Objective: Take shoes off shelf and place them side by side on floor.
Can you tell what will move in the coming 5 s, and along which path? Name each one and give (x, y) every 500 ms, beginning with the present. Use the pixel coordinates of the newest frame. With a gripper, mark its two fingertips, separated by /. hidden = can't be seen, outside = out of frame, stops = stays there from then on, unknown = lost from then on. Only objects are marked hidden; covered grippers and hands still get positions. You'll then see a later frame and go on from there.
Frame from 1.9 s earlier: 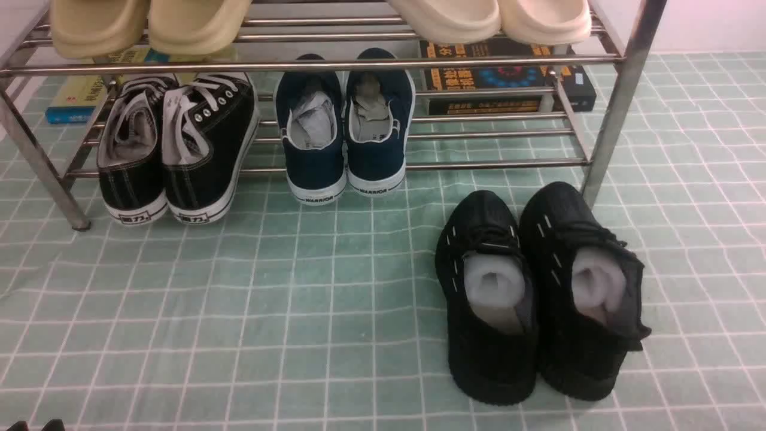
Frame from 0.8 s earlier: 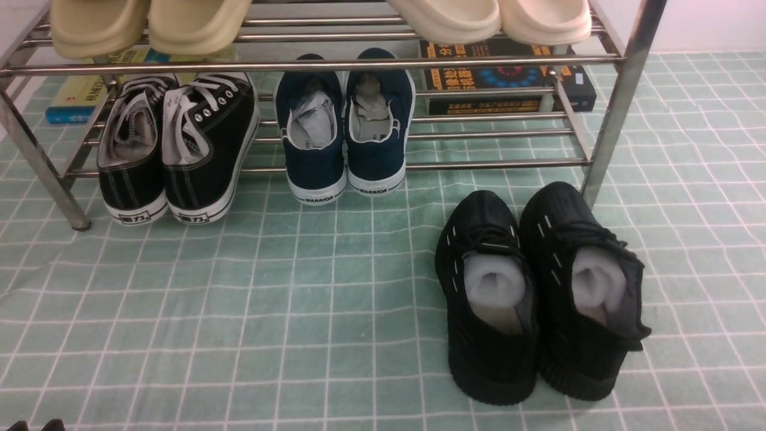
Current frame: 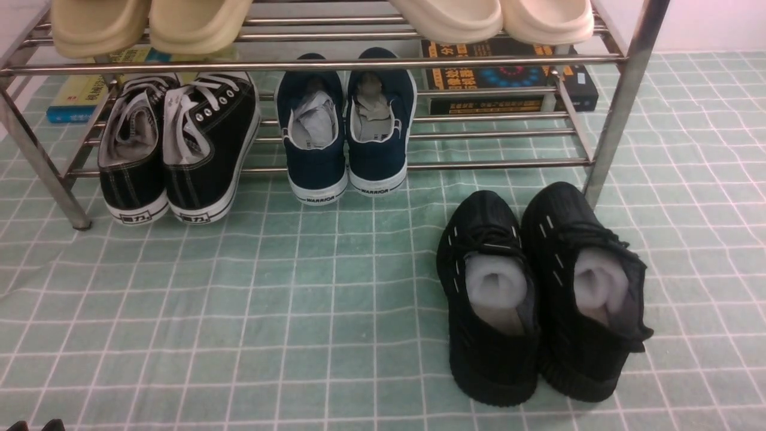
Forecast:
navy slip-on shoe with beige stuffing: (378, 123) (378, 123) (378, 123) (378, 123) (384, 133) (392, 144) (409, 163) (402, 229) (381, 274) stops
robot's right gripper: outside outside (510, 356)/(513, 355) (397, 147)/(434, 141) (384, 129)/(422, 129) (394, 133)/(400, 134) (428, 138)/(435, 138) (440, 174)/(447, 173) (403, 253)/(412, 251) (444, 182)/(453, 182) (430, 210)/(438, 211)

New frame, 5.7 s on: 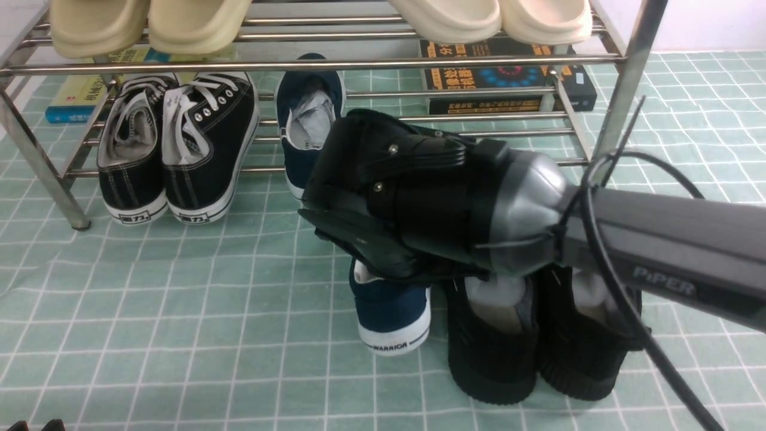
navy slip-on shoe with beige stuffing: (389, 268) (394, 295) stops
navy slip-on shoe with white stuffing: (311, 129) (311, 129) (311, 129) (311, 129) (311, 129) (311, 129) (311, 129) (311, 129) (312, 130) (303, 150) (260, 226)
robot's left gripper: outside outside outside outside (88, 421)/(87, 401) (100, 331)/(100, 331) (212, 214)/(218, 212) (247, 159)/(281, 141) (269, 146)/(300, 129) (279, 149)/(283, 147) (195, 222)/(201, 220)
robot's right gripper: (410, 263)/(419, 265) (375, 249)/(410, 254) (446, 38)/(457, 34) outside outside outside outside outside outside outside outside

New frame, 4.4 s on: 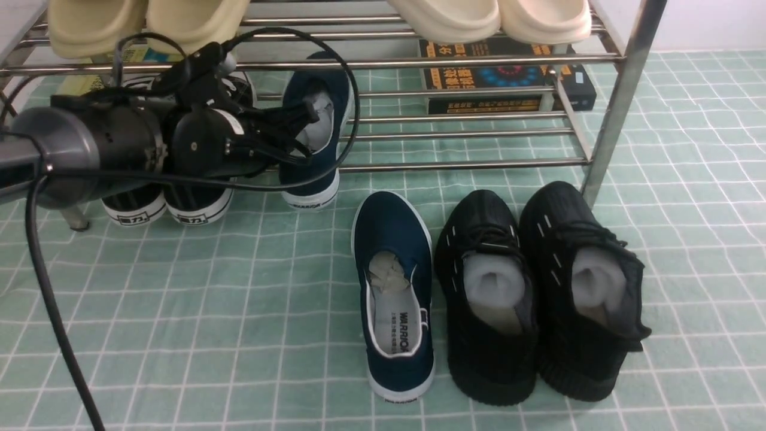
navy slip-on shoe with white stuffing: (315, 132) (255, 221) (279, 245) (304, 268) (318, 288) (318, 297) stops
robot's left gripper: (283, 146)/(288, 143) (205, 195)/(210, 193) (212, 257)/(216, 254) (259, 273)/(263, 270) (282, 300)/(298, 292) (193, 261)/(233, 257) (204, 253)/(204, 253) (205, 250)/(205, 250) (203, 249)/(205, 249) (204, 248)/(207, 248) (165, 226)/(170, 225)
robot's right gripper: outside outside outside outside outside outside (735, 307)/(742, 298) (718, 389)/(718, 389) (717, 390)/(718, 389) (764, 393)/(765, 392) outside

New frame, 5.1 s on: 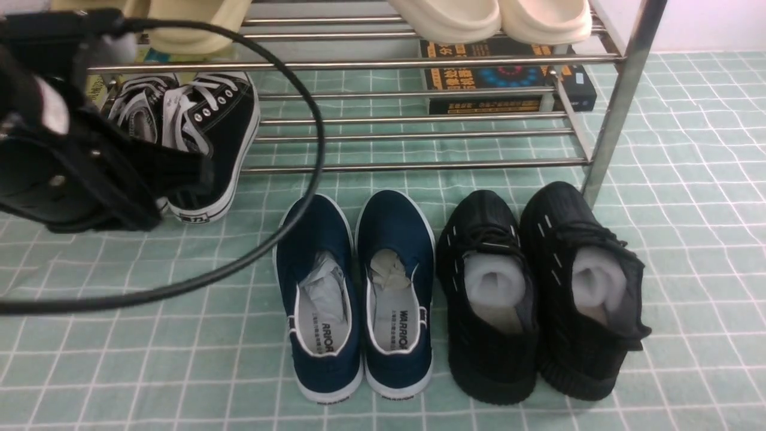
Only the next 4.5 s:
robot's left gripper: (141, 214)/(147, 213) outside outside (26, 399)/(34, 399) (54, 417)/(64, 418) outside outside outside outside outside

